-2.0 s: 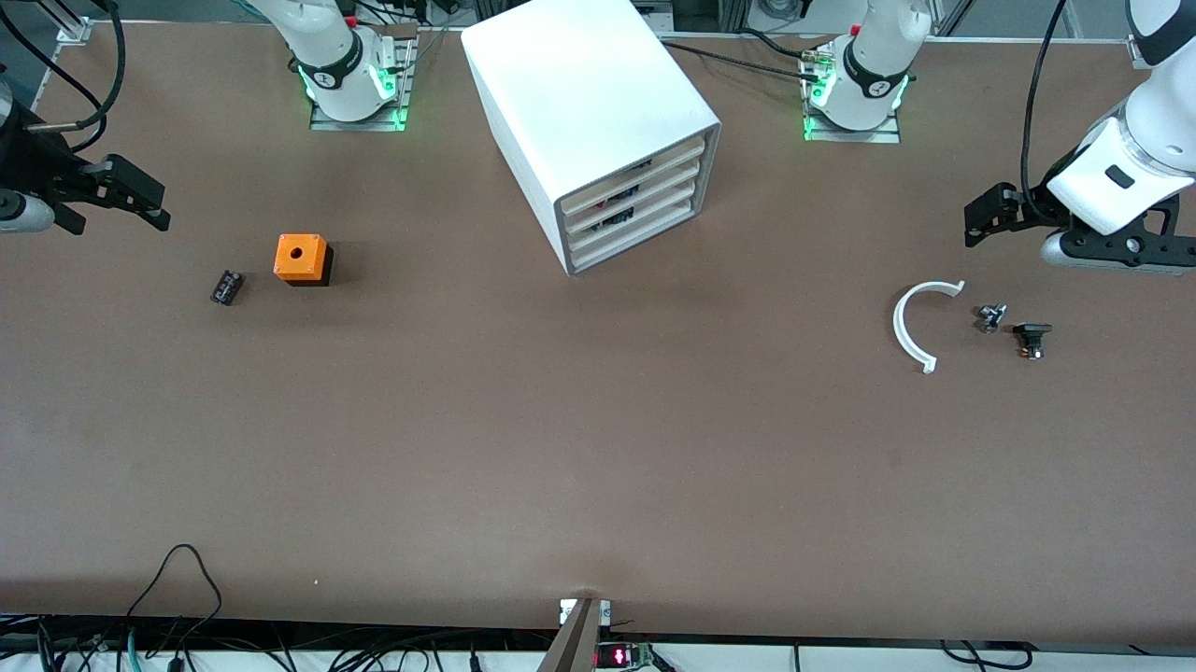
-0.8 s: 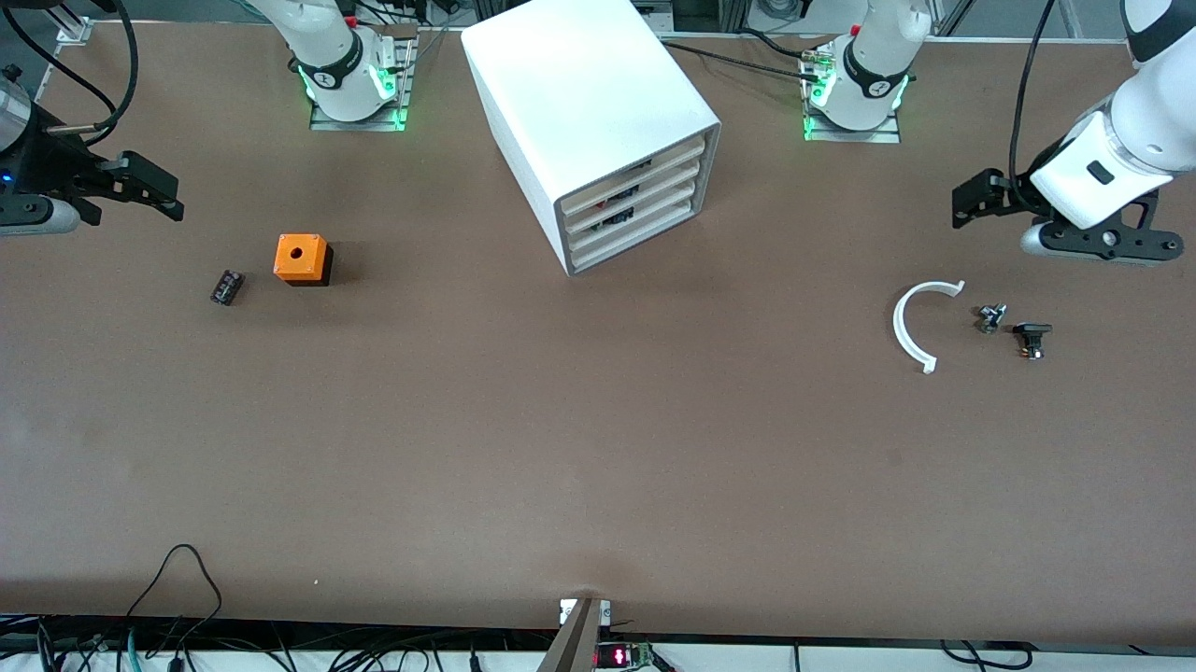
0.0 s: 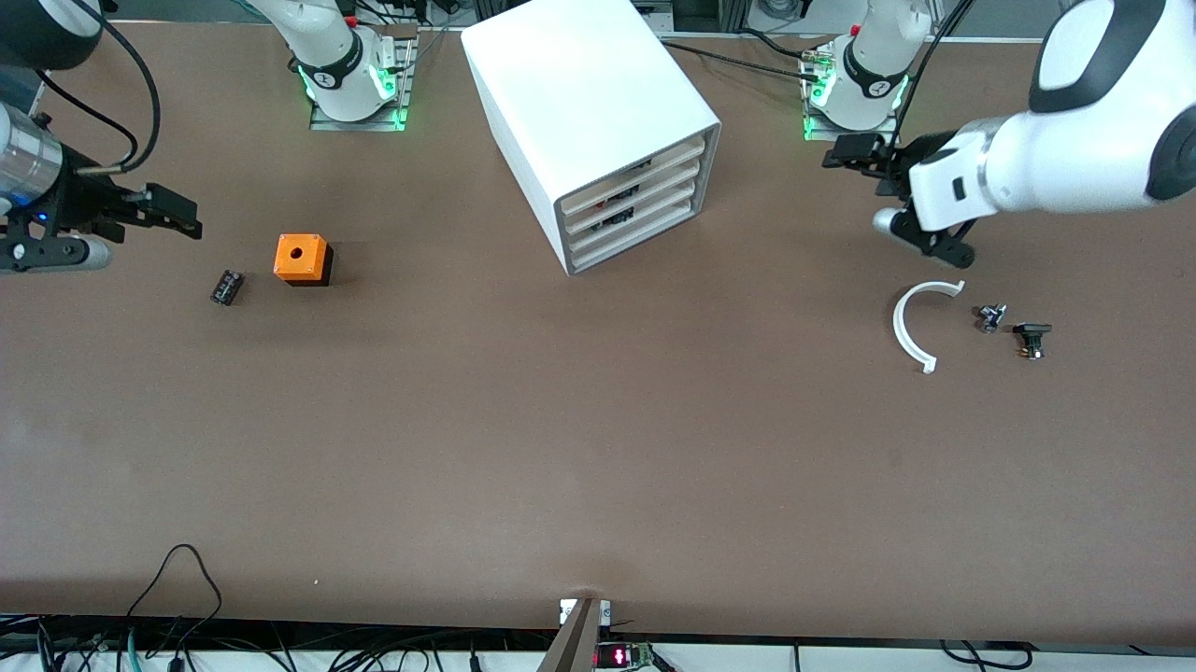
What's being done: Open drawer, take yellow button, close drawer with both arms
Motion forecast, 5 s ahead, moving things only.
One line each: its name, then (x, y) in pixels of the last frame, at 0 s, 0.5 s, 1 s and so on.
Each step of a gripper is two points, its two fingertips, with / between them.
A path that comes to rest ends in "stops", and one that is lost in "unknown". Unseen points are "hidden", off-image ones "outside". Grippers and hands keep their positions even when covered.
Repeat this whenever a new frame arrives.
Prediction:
white top drawer: (611, 123) (611, 123) (611, 123) (611, 123) (611, 123) (620, 138) (642, 174) (666, 214) (675, 228) stops
yellow button with black body: hidden hidden hidden hidden hidden hidden (671, 218) (691, 249) (701, 263) stops
robot's left gripper: (825, 161)/(873, 187) (753, 188)/(781, 220) (704, 173)/(717, 206) (680, 158)/(686, 184) (665, 149)/(669, 170) (657, 153)/(658, 156) (686, 189)/(686, 191) (724, 244)/(724, 246) (733, 254)/(733, 256) (745, 252)/(747, 269) (774, 252)/(794, 268)
robot's right gripper: (125, 237)/(196, 234) (159, 282)/(224, 284) (192, 313)/(253, 325) (238, 314)/(297, 331) (238, 319)/(298, 336) (278, 325)/(337, 345) (339, 315)/(393, 345) (428, 305)/(477, 344) (555, 275)/(596, 316) (633, 258)/(666, 301) (683, 249)/(710, 292)

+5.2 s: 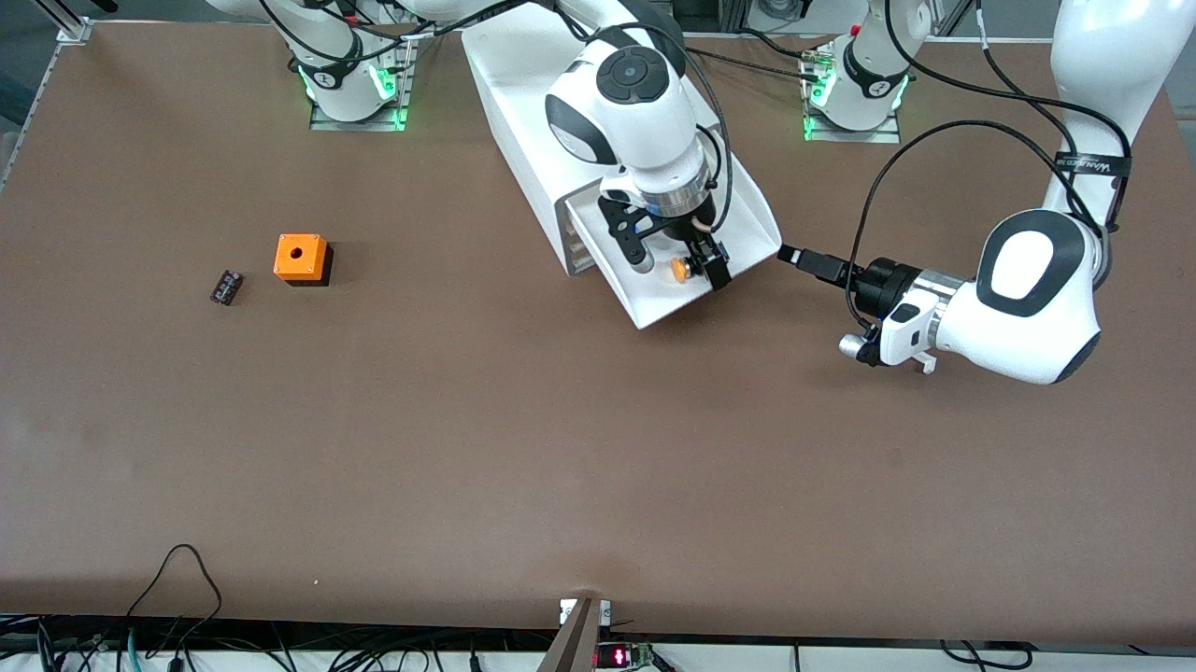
white top drawer: (675, 228) (675, 228) (675, 228) (675, 228) (675, 228) (672, 226) (657, 209) (639, 180) (622, 149) (614, 134) (612, 126)
yellow button with black body: (701, 263) (701, 263) (701, 263) (690, 264) (596, 304) (446, 362) (326, 399) (293, 405) stops
robot's left gripper: (780, 251)/(808, 262) (802, 251)/(852, 253) (864, 260)/(927, 262) (865, 281)/(931, 278) (795, 321)/(854, 305) (736, 327)/(787, 305) (694, 295)/(744, 273) (661, 265)/(711, 245) (636, 235)/(685, 214) (623, 217)/(671, 195) (615, 200)/(662, 177)
robot's right gripper: (693, 243)/(718, 286) (701, 238)/(725, 279) (704, 248)/(721, 277) (703, 248)/(715, 267) (620, 281)/(638, 300) (454, 333)/(479, 345) (315, 375)/(340, 380) (269, 392)/(292, 394) (284, 385)/(305, 386) (284, 385)/(307, 386) (244, 394)/(296, 397)

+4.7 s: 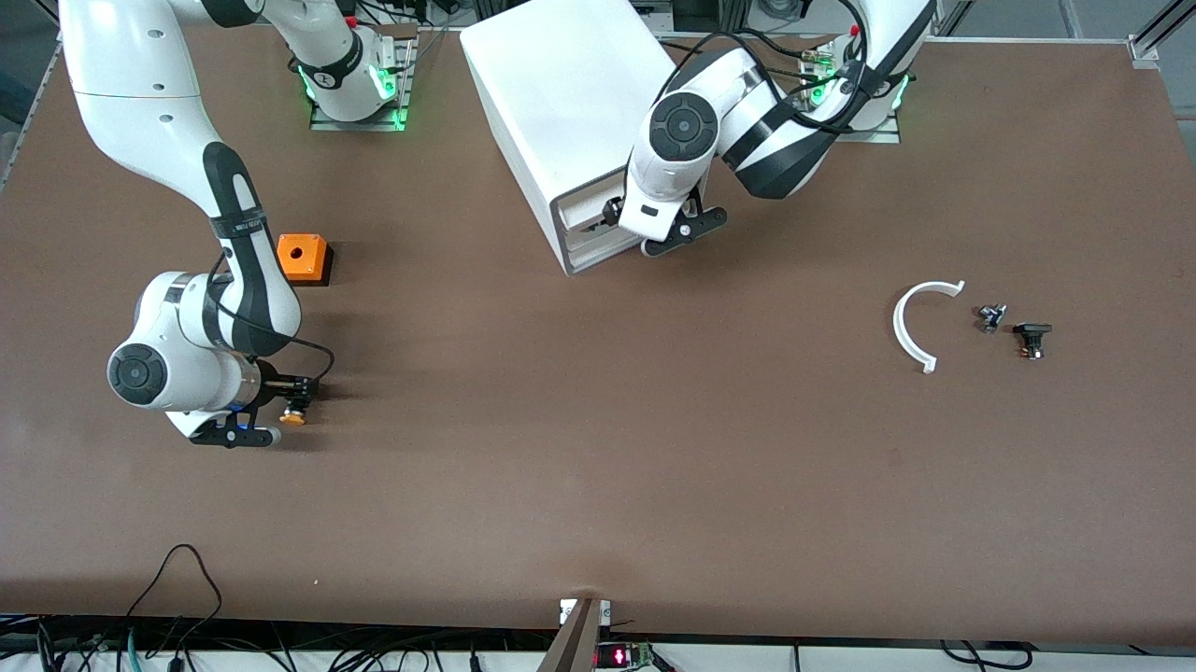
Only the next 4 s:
robot's left gripper: (621, 215)/(669, 192) (615, 199)/(662, 177) (615, 200)/(662, 177) (640, 219)/(691, 198) (748, 254)/(808, 245) (879, 270)/(947, 274) (940, 263)/(1015, 268) (950, 229)/(1024, 230) (947, 227)/(1021, 228)
robot's right gripper: (278, 386)/(309, 388) (222, 393)/(277, 396) (168, 357)/(229, 360) (127, 300)/(197, 301) (100, 254)/(175, 256) (76, 232)/(155, 235) (91, 243)/(168, 246) stops

